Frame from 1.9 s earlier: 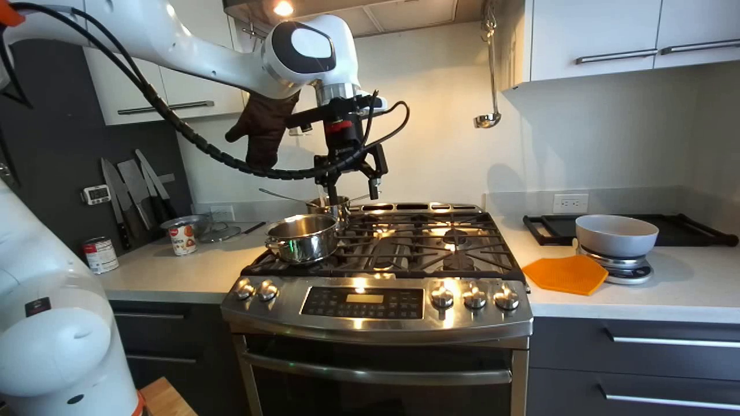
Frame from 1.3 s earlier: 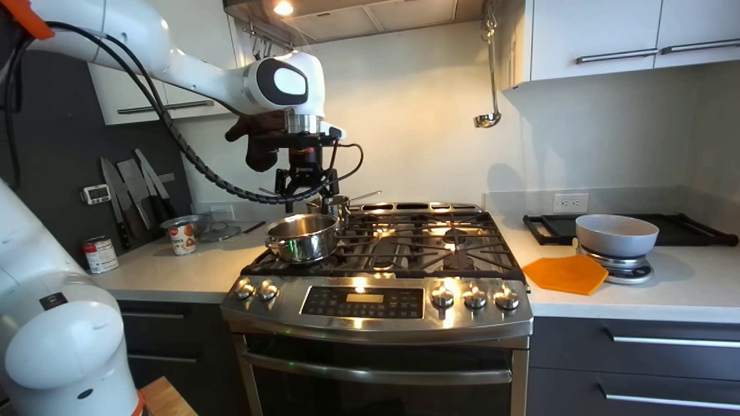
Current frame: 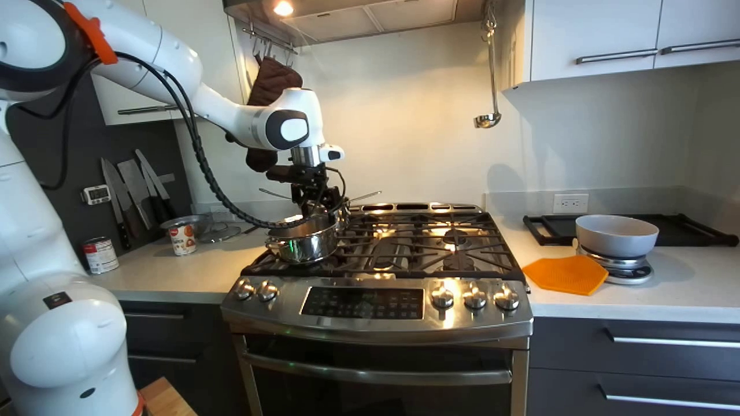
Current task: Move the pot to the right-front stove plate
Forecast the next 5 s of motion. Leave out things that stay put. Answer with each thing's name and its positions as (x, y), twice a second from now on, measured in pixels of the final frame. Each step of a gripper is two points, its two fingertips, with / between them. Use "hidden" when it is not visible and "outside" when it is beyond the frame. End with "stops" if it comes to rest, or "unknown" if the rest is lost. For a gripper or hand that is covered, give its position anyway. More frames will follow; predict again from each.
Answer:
large stainless steel pot: (303, 238) (303, 238) (303, 238) (303, 238) (303, 238) (302, 238) (302, 238) (302, 238) (302, 237) (300, 234) (302, 222)
gripper: (332, 223)/(308, 218) (332, 226)/(310, 221) (336, 235)/(315, 230) (335, 241)/(319, 237) (331, 242)/(324, 240) (330, 241)/(325, 240) (330, 241)/(326, 239) (328, 242)/(326, 241) (328, 242)/(326, 241) (326, 243)/(324, 242) (329, 234)/(328, 233)

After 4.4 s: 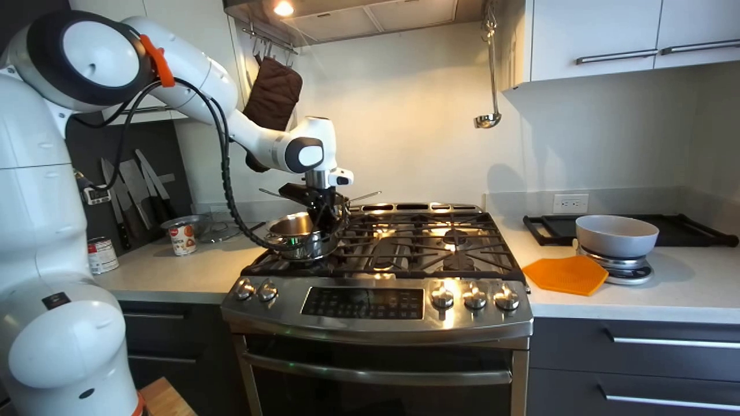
large stainless steel pot: (301, 236) (300, 226) (325, 203) (368, 182) (402, 188) (422, 191) (429, 198) (430, 210) (433, 213) (439, 208) (446, 207)
gripper: (327, 242)/(325, 242) (327, 238)/(325, 237) (346, 211)/(345, 210) (386, 190)/(385, 189) (405, 198)/(404, 197) (417, 200)/(418, 199) (422, 209)/(423, 208) (422, 216)/(422, 215) (422, 225)/(423, 224) (425, 218)/(426, 217) (432, 220)/(433, 219)

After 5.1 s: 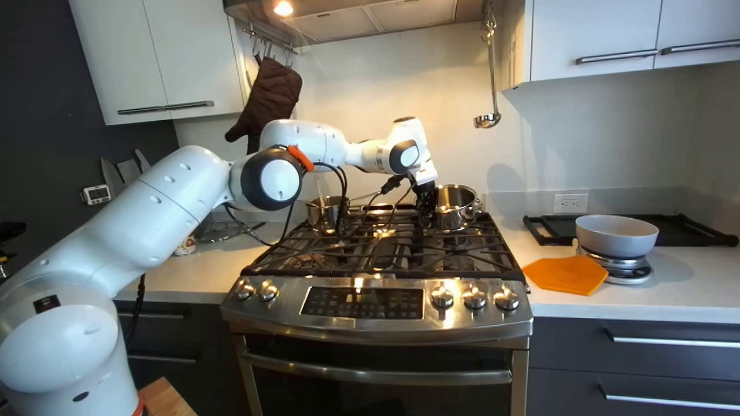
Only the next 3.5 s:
gripper: (433, 221)/(434, 220) (437, 217)/(439, 214) (437, 206)/(445, 193) (433, 200)/(439, 187) (447, 178)/(442, 168) (447, 184)/(429, 177) (443, 205)/(415, 203) (441, 219)/(404, 225)

